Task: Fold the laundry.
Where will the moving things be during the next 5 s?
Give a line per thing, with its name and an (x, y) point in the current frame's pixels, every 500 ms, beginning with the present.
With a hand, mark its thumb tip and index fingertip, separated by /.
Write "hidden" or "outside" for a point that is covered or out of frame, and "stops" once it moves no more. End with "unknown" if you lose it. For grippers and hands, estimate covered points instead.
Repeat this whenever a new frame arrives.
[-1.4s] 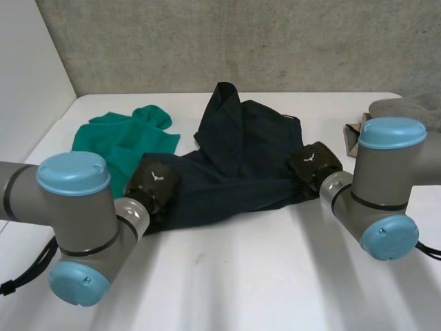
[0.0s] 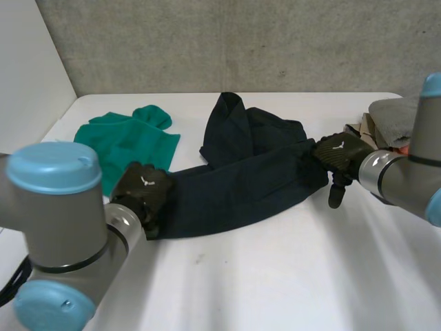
black shorts: (238, 176) (241, 163) (255, 98) (283, 52) (293, 124) (288, 122) (274, 127) (267, 131) (258, 103) (239, 55) (224, 31)
left robot hand: (155, 222)/(165, 192) (163, 198)/(172, 173) outside outside (171, 99)/(177, 55) (208, 179)/(206, 136) (220, 203)/(207, 161) (193, 168)/(186, 141) outside outside (110, 10)/(107, 0)
right robot hand: (333, 205)/(311, 155) (321, 176)/(307, 150) (393, 41)/(381, 31) outside (342, 72)/(327, 62) (310, 58)/(296, 45) (285, 48)/(269, 33) (281, 47)/(264, 30) outside outside (355, 10)/(347, 2)

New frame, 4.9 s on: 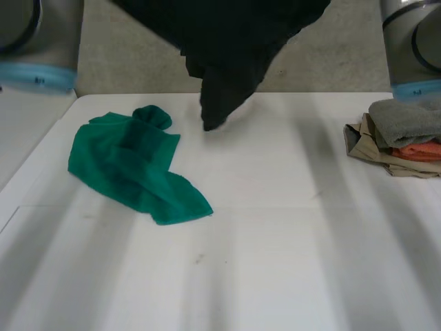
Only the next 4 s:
black shorts: (224, 17) (240, 150) (241, 218) (237, 224) (234, 219) (230, 216) (230, 212) (231, 210) (247, 240)
left robot hand: outside (161, 201)/(177, 179) (169, 197)/(198, 147) (167, 181)/(190, 139) (166, 176)/(178, 152) (156, 172)/(170, 136) (164, 248)/(185, 189) (193, 310)/(212, 270) (192, 325)/(207, 299)
right robot hand: outside (346, 169)/(333, 152) (344, 236)/(327, 217) (343, 243)/(326, 224) (343, 243)/(326, 224) (340, 237)/(321, 217) (329, 203)/(313, 184) (331, 181)/(320, 167) (367, 273)/(348, 253)

